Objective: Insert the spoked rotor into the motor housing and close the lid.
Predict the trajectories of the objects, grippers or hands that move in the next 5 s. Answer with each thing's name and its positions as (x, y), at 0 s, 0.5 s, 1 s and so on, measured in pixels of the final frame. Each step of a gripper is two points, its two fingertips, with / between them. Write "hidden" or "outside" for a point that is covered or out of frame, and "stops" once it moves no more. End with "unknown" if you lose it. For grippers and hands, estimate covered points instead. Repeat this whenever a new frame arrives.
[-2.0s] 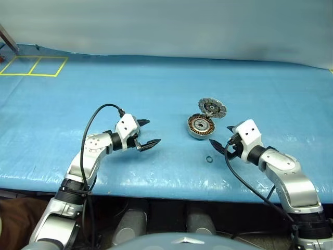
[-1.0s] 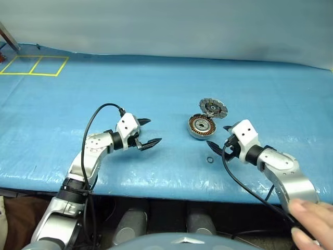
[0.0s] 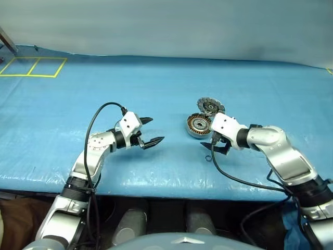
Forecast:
round motor housing: (199, 126) (199, 126) (200, 127) (194, 126) (172, 130) (158, 132) (156, 130) (156, 130) (159, 130) stops
round metal lid: (211, 107) (211, 107) (211, 108) (207, 108) (181, 112) (165, 114) (161, 112) (160, 110) (164, 110) stops
small dark ring: (209, 158) (209, 158) (209, 158) (204, 156) (196, 155) (195, 155) (195, 155) (195, 155) hidden (200, 156) (200, 156)
spoked rotor: (126, 129) (126, 129) (126, 129) (122, 130) (114, 133) (113, 133) (113, 133) (115, 132) (119, 131) stops
left gripper: (165, 137)/(153, 119) (163, 140)/(152, 122) (161, 142)/(150, 124) (156, 144)/(144, 127) (151, 142)/(138, 126) (150, 143)/(137, 126) (150, 142)/(137, 125) (152, 142)/(139, 124) (158, 146)/(147, 128) (160, 149)/(150, 129) (160, 149)/(150, 129)
right gripper: (200, 143)/(211, 124) (198, 144)/(204, 122) (197, 139)/(200, 121) (189, 137)/(195, 120) (168, 144)/(170, 123) (156, 147)/(155, 126) (150, 149)/(150, 123) (152, 148)/(156, 123) (184, 147)/(197, 131) (191, 161)/(207, 148) (197, 159)/(206, 151)

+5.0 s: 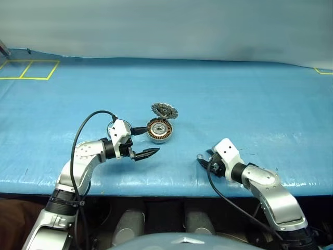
small dark ring: (200, 156) (195, 152) (175, 137) (164, 133) (156, 129) stops
left gripper: (160, 149)/(150, 129) (158, 150)/(147, 131) (155, 149)/(144, 131) (153, 149)/(142, 131) (151, 148)/(140, 131) stops
right gripper: (197, 159)/(206, 151) (192, 153)/(197, 148) (173, 139)/(177, 134) (162, 134)/(166, 130) (153, 130)/(157, 127) (153, 131)/(159, 125) (152, 132)/(161, 124) (150, 134)/(163, 121) (151, 131)/(159, 124) (154, 128)/(156, 125) (154, 128)/(157, 125)

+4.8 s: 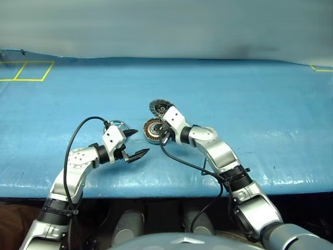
left gripper: (150, 148)/(139, 131) (150, 149)/(138, 131) (150, 149)/(138, 131) (149, 150)/(138, 132) (150, 150)/(138, 132) (150, 150)/(138, 132) (150, 150)/(138, 133) (142, 140)/(129, 125) (132, 136)/(118, 124) (124, 134)/(110, 125) (123, 135)/(109, 129)
right gripper: (154, 128)/(157, 125) (155, 128)/(157, 125) (155, 127)/(157, 125) (156, 128)/(158, 126) (157, 129)/(159, 127) (158, 132)/(160, 130) (157, 134)/(158, 132) (162, 134)/(164, 132) (166, 135)/(168, 133) stops

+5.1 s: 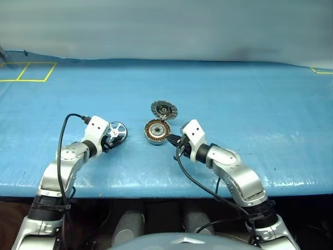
spoked rotor: (116, 133) (116, 132) (127, 134) (141, 131) (152, 126) (156, 124) (155, 126) (157, 129) stops
left gripper: (123, 136)/(109, 130) (121, 134)/(111, 129) (129, 135)/(123, 130) (142, 133)/(136, 127) (152, 129)/(148, 121) (156, 126)/(153, 118) (155, 129)/(152, 118) (155, 134)/(150, 119) (152, 142)/(146, 127) (154, 148)/(146, 134) (150, 154)/(143, 139)
right gripper: (166, 137)/(168, 135) (168, 137)/(170, 135) (173, 140)/(175, 138) (176, 142)/(178, 140) (175, 141)/(177, 139) (175, 142)/(176, 141) (176, 142)/(177, 140) (178, 140)/(179, 138) (182, 133)/(183, 131) (185, 113)/(187, 111) (164, 100)/(166, 99)

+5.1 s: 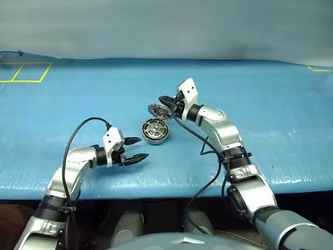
round metal lid: (161, 111) (155, 128) (154, 130) (154, 130) (153, 129) stops
left gripper: (149, 155)/(142, 140) (146, 154)/(138, 140) (146, 153)/(138, 139) (145, 152)/(137, 138) (145, 152)/(137, 138) (146, 151)/(137, 137) (142, 148)/(133, 135) (140, 151)/(131, 137) (141, 149)/(132, 136) (140, 146)/(131, 134) (139, 130)/(134, 126)
right gripper: (159, 98)/(161, 97) (154, 123)/(156, 121) (150, 127)/(152, 126) (149, 124)/(152, 121) (148, 129)/(157, 121) (147, 131)/(160, 120) (145, 130)/(158, 120) stops

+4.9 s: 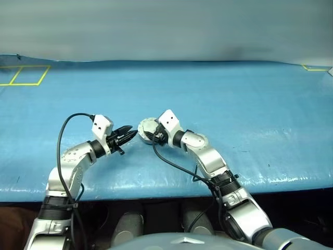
round motor housing: (151, 131) (152, 131) (154, 131) (156, 131) (157, 131) (156, 131) (155, 131) (154, 129) (155, 128) (170, 107) (158, 93)
round metal lid: (151, 129) (152, 129) (154, 129) (156, 128) (157, 128) (156, 128) (155, 128) (154, 127) (155, 126) (170, 106) (158, 90)
left gripper: (138, 131)/(133, 126) (141, 127)/(139, 126) (144, 128)/(142, 127) (148, 130)/(145, 129) (150, 131)/(147, 130) (149, 131)/(146, 130) (148, 131)/(146, 130) (146, 129)/(144, 129) (147, 120)/(146, 123) (152, 109)/(151, 113) (147, 103)/(150, 113)
right gripper: (144, 131)/(155, 120) (144, 131)/(155, 120) (147, 124)/(161, 114) (151, 117)/(167, 108) (165, 129)/(172, 129) (167, 129)/(170, 133) (161, 126)/(165, 131) (162, 129)/(165, 133) (163, 126)/(165, 131) (178, 107)/(181, 115) (169, 93)/(171, 103)

